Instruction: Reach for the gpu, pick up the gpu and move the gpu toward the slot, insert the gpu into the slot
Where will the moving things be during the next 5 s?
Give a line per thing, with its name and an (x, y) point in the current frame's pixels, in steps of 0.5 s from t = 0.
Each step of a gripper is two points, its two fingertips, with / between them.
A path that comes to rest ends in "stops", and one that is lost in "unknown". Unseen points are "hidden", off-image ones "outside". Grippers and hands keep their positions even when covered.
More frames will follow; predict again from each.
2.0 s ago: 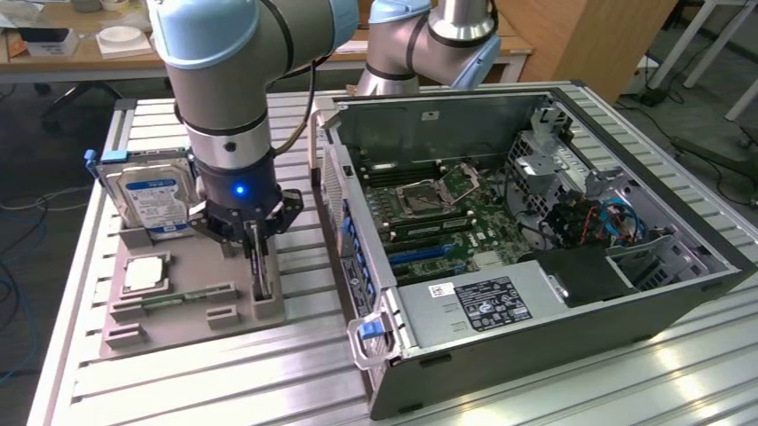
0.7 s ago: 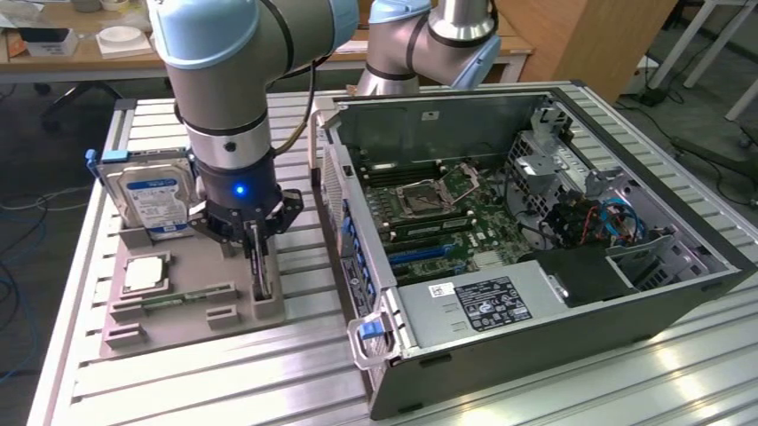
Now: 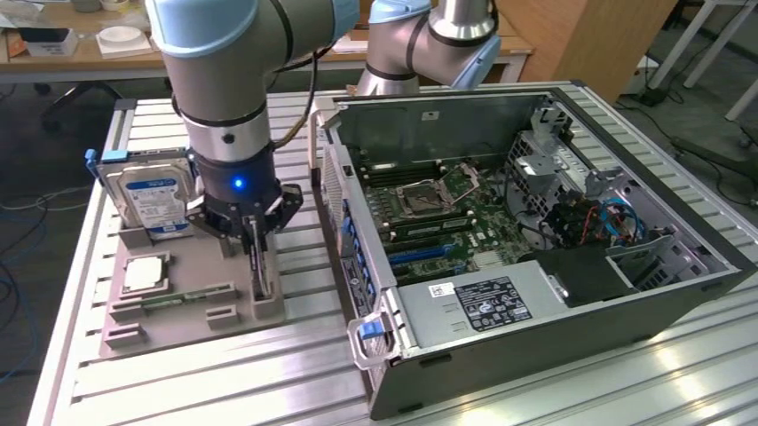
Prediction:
graphics card: (256, 248) (253, 239) (250, 228) (248, 217) (246, 205) (243, 190) (240, 175) (237, 157) (237, 144) (240, 142) (243, 139)
gripper: (263, 247)/(251, 249) (261, 237)/(248, 239) (259, 226)/(246, 228) (257, 214)/(243, 216) (255, 201)/(240, 203) (252, 188)/(237, 190) (249, 173)/(234, 175) (246, 158)/(230, 159) (243, 141)/(226, 143) (242, 135)/(225, 137) (249, 135)/(231, 137)

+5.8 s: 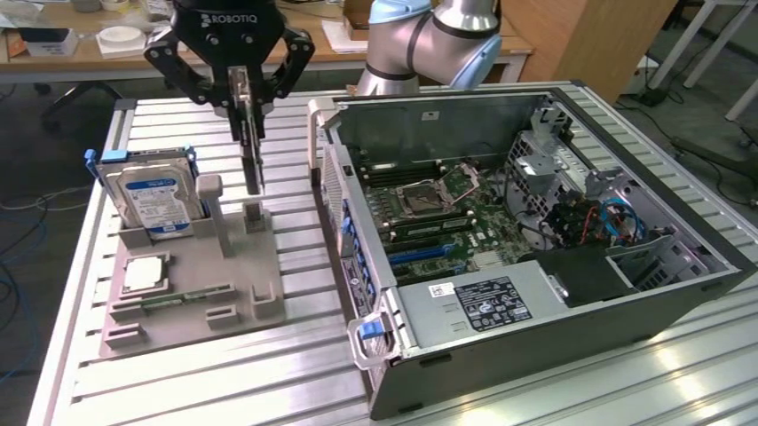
graphics card: (249, 135) (261, 133) (272, 132) (288, 130) (304, 129) (321, 128) (337, 127) (353, 127) (367, 127) (380, 125) (393, 124)
gripper: (257, 139)/(240, 140) (262, 138)/(245, 140) (277, 137)/(260, 138) (296, 135)/(280, 137) (311, 133)/(295, 135) (326, 132)/(310, 134) (339, 131)/(324, 133) (353, 130)/(337, 131) (366, 129)/(351, 130) (379, 128)/(365, 129) (391, 127)/(376, 128)

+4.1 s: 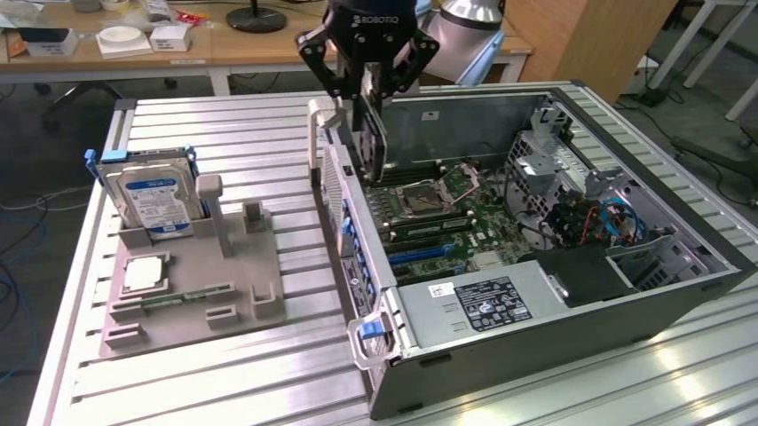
graphics card: (370, 127) (382, 125) (395, 123) (409, 122) (424, 121) (439, 120) (454, 119) (470, 118) (484, 116) (494, 114) (501, 114)
gripper: (369, 128)/(354, 130) (382, 127)/(367, 129) (393, 126)/(379, 128) (407, 125)/(393, 127) (423, 124)/(409, 125) (438, 123)/(425, 124) (455, 121)/(442, 123) (471, 120)/(458, 121) (486, 119)/(473, 120) (502, 117)/(490, 119) (507, 117)/(495, 118)

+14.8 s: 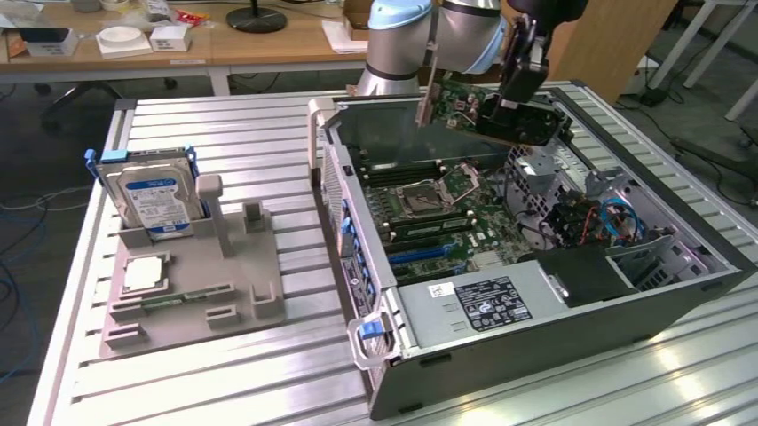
graphics card: (491, 114) (490, 114) (488, 114) (486, 114) (484, 115) (476, 116) (471, 119) (469, 122) (468, 125) stops
gripper: (499, 115)/(499, 123) (498, 115)/(500, 123) (498, 115)/(500, 123) (497, 115)/(500, 123) (492, 116)/(495, 124) (482, 118)/(485, 126) (479, 119)/(481, 128) (477, 124)/(479, 133) stops

